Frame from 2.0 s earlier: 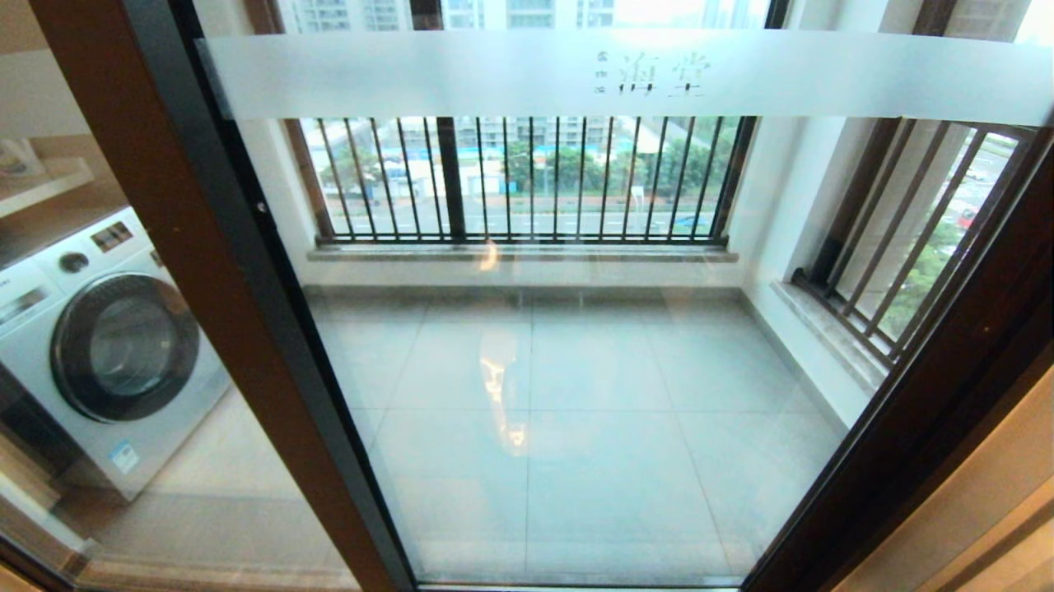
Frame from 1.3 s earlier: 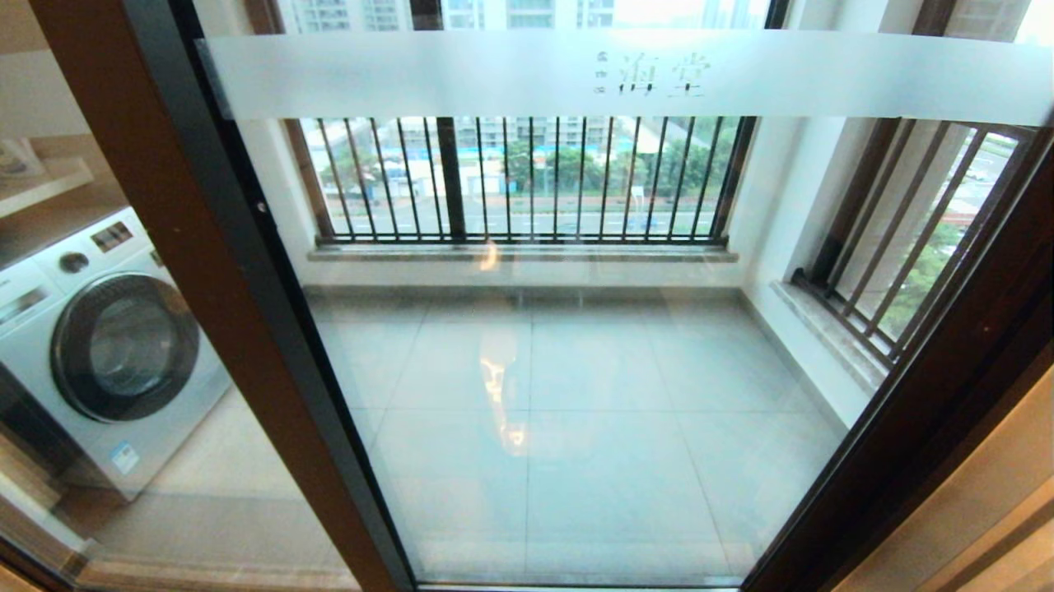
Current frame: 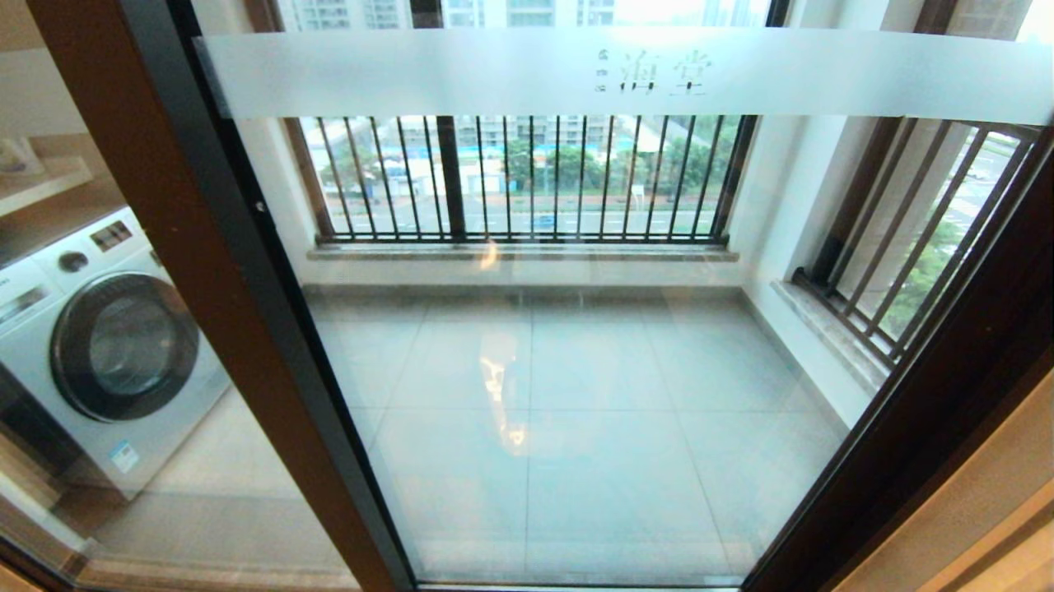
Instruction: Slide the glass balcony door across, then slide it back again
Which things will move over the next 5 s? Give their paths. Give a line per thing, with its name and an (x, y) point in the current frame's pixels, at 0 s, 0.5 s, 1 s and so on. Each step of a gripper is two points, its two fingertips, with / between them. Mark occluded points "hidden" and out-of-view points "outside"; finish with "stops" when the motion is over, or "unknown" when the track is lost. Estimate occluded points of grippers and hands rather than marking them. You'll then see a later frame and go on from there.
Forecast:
black robot gripper: outside outside outside outside outside (1007, 261)/(1009, 268) (988, 253)/(989, 259) (974, 251)/(976, 256) (967, 248)/(969, 254) stops

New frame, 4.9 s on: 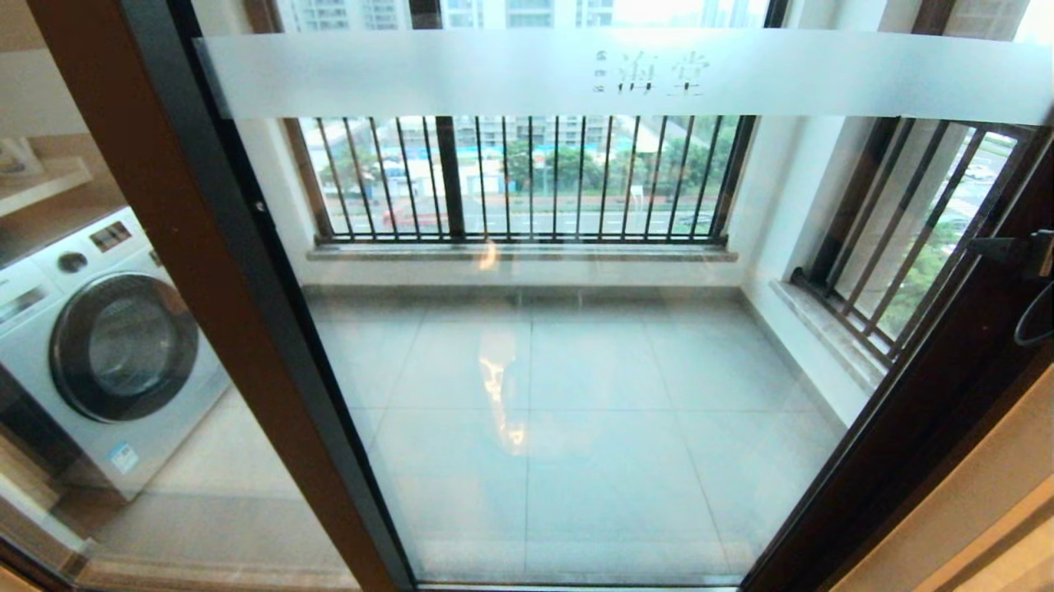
sliding glass door with dark frame: (613, 273) (613, 273) (613, 273) (613, 273) (613, 273) (613, 273) (613, 273) (612, 273) (606, 272) (600, 272) (583, 271)
black robot gripper: (965, 242)/(967, 248) (957, 245)/(958, 252) (954, 247)/(955, 253) (952, 249)/(954, 256) (959, 248)/(961, 254) (962, 252)/(963, 259) (954, 261)/(956, 268) (944, 266)/(946, 273) (939, 266)/(941, 272) (934, 265)/(936, 272) (920, 266)/(922, 273)

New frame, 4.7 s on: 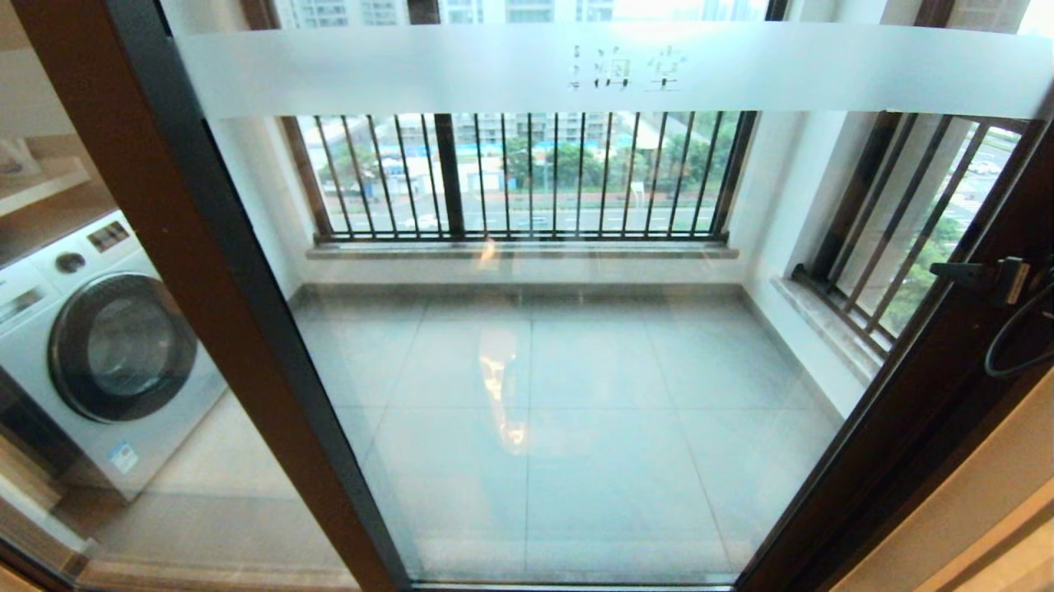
sliding glass door with dark frame: (598, 271) (570, 271) (552, 271) stops
black robot gripper: (932, 265)/(934, 271) (909, 268)/(911, 274) (890, 270)/(892, 276) (891, 269)/(893, 276) (949, 266)/(950, 273) outside outside outside (1008, 260)/(1008, 268) (985, 261)/(985, 269) (964, 265)/(964, 273)

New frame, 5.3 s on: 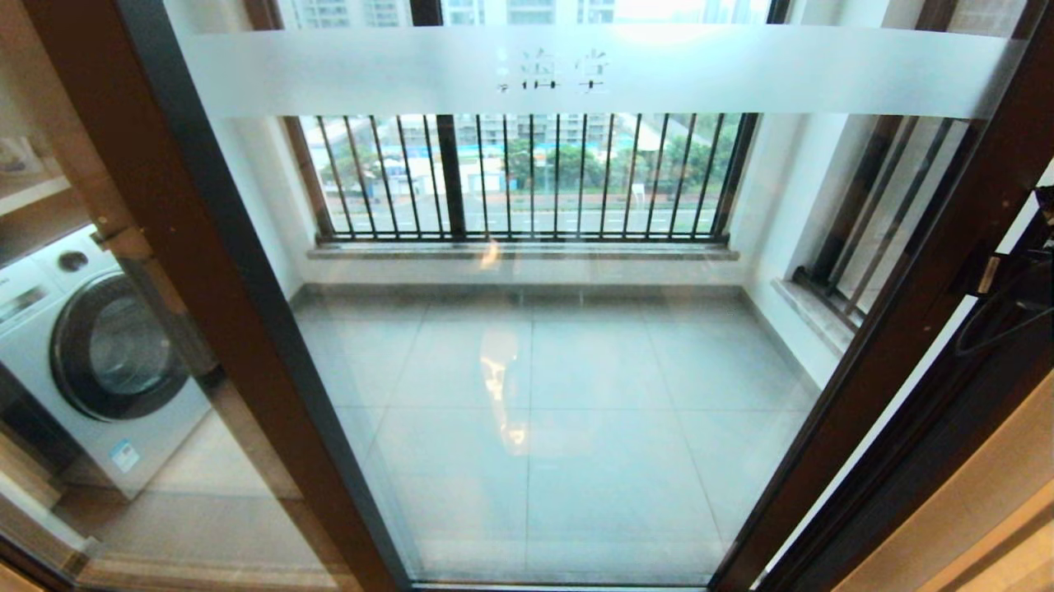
sliding glass door with dark frame: (548, 271) (544, 271) (530, 271) (516, 271) (502, 271) (487, 272) (472, 273) (459, 273) (446, 273) (434, 273) (420, 274)
black robot gripper: (955, 265)/(955, 273) (951, 269)/(951, 278) (939, 271)/(939, 280) (928, 273)/(928, 281) (915, 275)/(915, 283) (900, 278)/(900, 285) (886, 280)/(886, 287) (871, 282)/(871, 289) (857, 284)/(857, 291) (843, 285)/(843, 293) (826, 286)/(826, 294)

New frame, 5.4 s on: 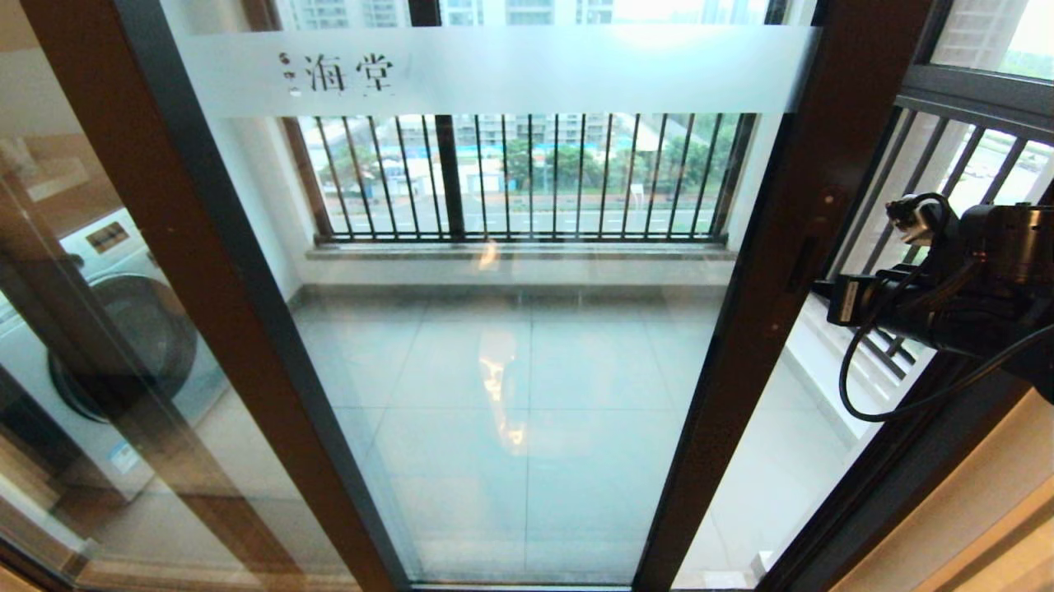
sliding glass door with dark frame: (407, 275) (392, 275) (384, 275) stops
black robot gripper: (810, 286)/(810, 294) (792, 285)/(792, 293) (783, 286)/(783, 292) (776, 285)/(776, 292) (769, 288)/(769, 294) (770, 292)/(771, 298) (774, 297)/(776, 304) (789, 279)/(790, 286) (797, 263)/(797, 271) (764, 266)/(764, 274) (759, 268)/(759, 276)

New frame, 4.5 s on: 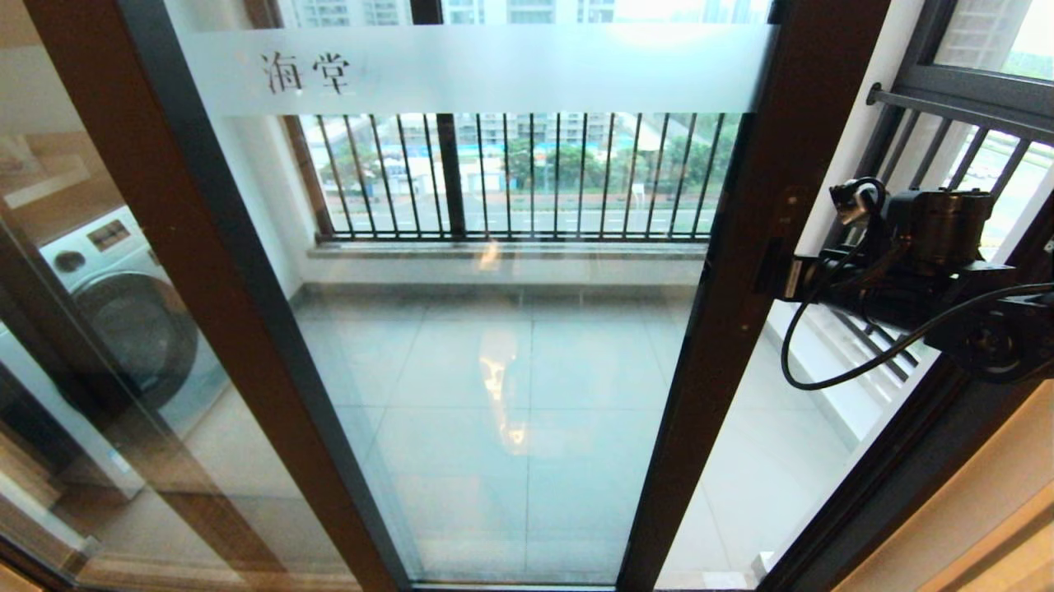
sliding glass door with dark frame: (377, 275) (377, 275) (371, 275) (354, 276) (339, 277) (326, 278) (320, 279) (314, 279) (307, 280) stops
black robot gripper: (762, 266)/(762, 275) (759, 268)/(759, 276) (753, 270)/(753, 278) (732, 273)/(732, 281) (714, 276)/(714, 284) (696, 280)/(696, 288) (690, 281)/(690, 289) (684, 282)/(684, 290) (677, 283)/(677, 292) (670, 285)/(670, 293) (668, 285)/(668, 294)

